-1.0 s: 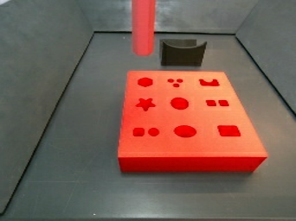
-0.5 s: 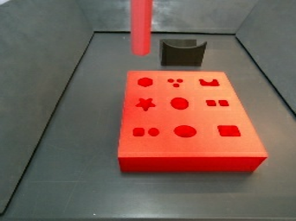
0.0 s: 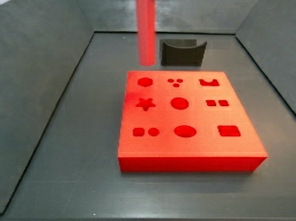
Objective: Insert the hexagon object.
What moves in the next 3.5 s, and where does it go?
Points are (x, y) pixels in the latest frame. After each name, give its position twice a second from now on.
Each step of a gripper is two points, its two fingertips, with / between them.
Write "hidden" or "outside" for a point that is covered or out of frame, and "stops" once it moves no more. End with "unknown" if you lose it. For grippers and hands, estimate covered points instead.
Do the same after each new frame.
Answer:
red hexagonal peg: (146, 24) (152, 29) (149, 34) (146, 40) (143, 45) (146, 47) (147, 55) (147, 64)
robot gripper: outside (139, 2)/(162, 4) (137, 11)/(159, 14) (135, 20)/(156, 24) (133, 29)/(154, 33) (136, 31)/(156, 35) (137, 40)/(157, 44) (138, 48)/(157, 53)

